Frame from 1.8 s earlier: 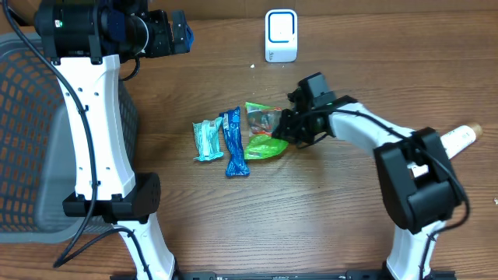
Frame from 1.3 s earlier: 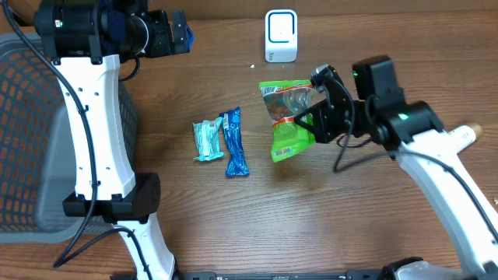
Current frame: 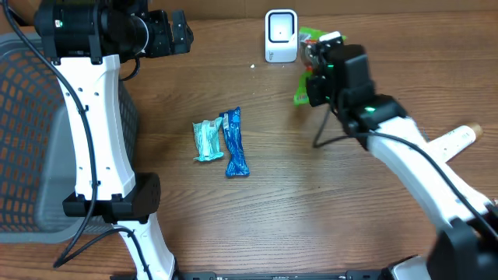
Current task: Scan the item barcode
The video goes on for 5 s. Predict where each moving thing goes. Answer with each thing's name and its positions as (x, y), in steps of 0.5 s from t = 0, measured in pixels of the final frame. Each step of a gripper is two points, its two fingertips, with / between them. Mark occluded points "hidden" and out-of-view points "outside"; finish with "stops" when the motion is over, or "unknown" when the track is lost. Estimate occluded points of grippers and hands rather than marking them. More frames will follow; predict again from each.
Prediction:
green snack bag: (316, 64) (309, 25) (301, 18) (296, 20) (304, 24) (307, 25) (294, 24) (289, 24) (296, 20) (296, 15) (282, 21)
robot's right gripper: (317, 69)/(317, 69) (320, 31)/(320, 31) (301, 20)/(301, 20) (300, 22)/(300, 22) (312, 26)/(312, 26) (312, 27)/(312, 27) (303, 28)/(303, 27) (295, 25)/(295, 25) (305, 21)/(305, 21) (307, 19)/(307, 19) (278, 24)/(278, 24)

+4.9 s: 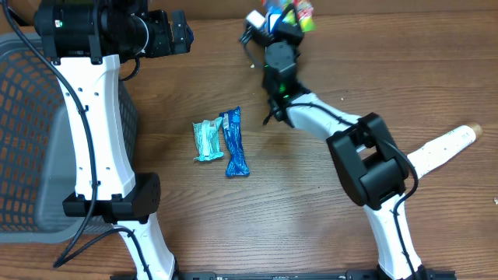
green snack bag: (289, 11) (255, 61) (320, 85) (385, 109) (427, 125) (433, 127) stops
dark blue snack packet: (234, 142) (234, 142) (234, 142) (234, 142) (234, 142) (234, 142) (234, 142) (234, 142) (234, 142) (241, 141) (259, 115)
robot's right gripper: (290, 12)/(290, 12) (262, 56)/(262, 56) (315, 71)/(315, 71) (426, 91)/(426, 91) (430, 106)/(449, 127) (329, 73)/(353, 82) (250, 114)/(271, 117) (237, 123)/(253, 126) (228, 138)/(239, 139) (233, 136)/(233, 136) (257, 103)/(257, 103)

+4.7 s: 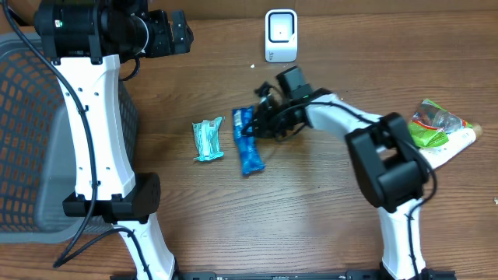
dark blue snack packet: (247, 141) (267, 98) (290, 84) (313, 70) hidden hidden (300, 26) (299, 26) (299, 26) (299, 26) (288, 27)
robot's right gripper: (244, 132)/(244, 132) (265, 95)/(265, 94) (275, 92)/(275, 92) (310, 67)/(311, 67) (319, 18)/(319, 18) outside (306, 21)/(306, 21) (297, 11)/(297, 11) (300, 20)/(300, 20) (299, 24)/(299, 24) (300, 43)/(300, 43)

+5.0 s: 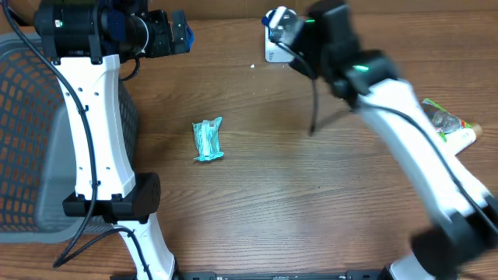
dark blue snack packet: (288, 27) (362, 60) (406, 84) (407, 97) (407, 109) stops
small teal packet: (208, 139) (208, 139) (208, 139) (208, 139) (208, 139) (207, 140) (206, 140) (220, 143) (247, 139) (249, 140) (251, 138)
robot's right gripper: (300, 43)/(300, 43) (350, 68)/(350, 68) (411, 93)/(413, 95) (406, 87)/(423, 100) (293, 72)/(316, 80) (219, 140)/(243, 144) (198, 146)/(222, 149) (231, 152)/(235, 153) (265, 124)/(286, 124) (244, 146)/(266, 160) (252, 143)/(255, 144)

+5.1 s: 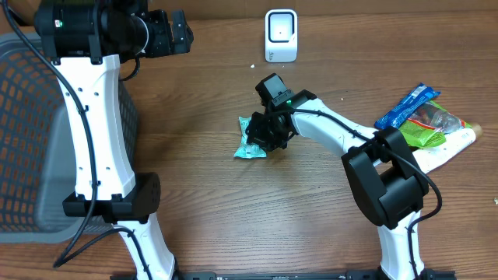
small teal packet: (251, 138) (268, 126) (268, 133) (267, 140) (266, 145) (265, 148) (265, 148) (261, 145) (256, 142) (262, 133) (286, 115)
robot's right gripper: (253, 143)/(254, 143) (270, 129)/(271, 129) (272, 126)/(273, 125) (275, 141)/(275, 139) (273, 148)/(272, 140) (261, 134)/(280, 106) (282, 133)/(301, 140) (273, 139)/(291, 152) (272, 150)/(275, 152) (268, 137)/(269, 137) (299, 118)/(299, 118)

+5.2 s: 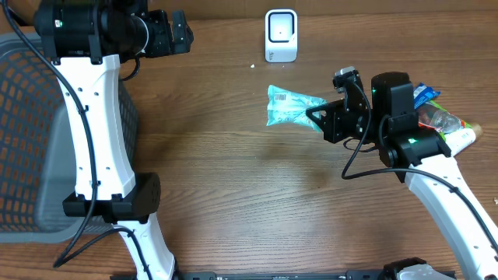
small teal packet: (295, 108) (300, 59) (302, 30) (300, 34) (291, 30) (290, 23) (289, 16) (294, 14) (296, 23) (279, 51) (258, 74)
robot's right gripper: (309, 112)/(310, 112) (315, 78)/(315, 78) (319, 24)/(320, 24) (306, 38)/(306, 38) (297, 32)/(297, 32) (295, 19)/(295, 18) (295, 15)/(294, 15) (298, 14)/(298, 14) (301, 18)/(301, 18) (281, 58)/(281, 58) (266, 97)/(266, 97)

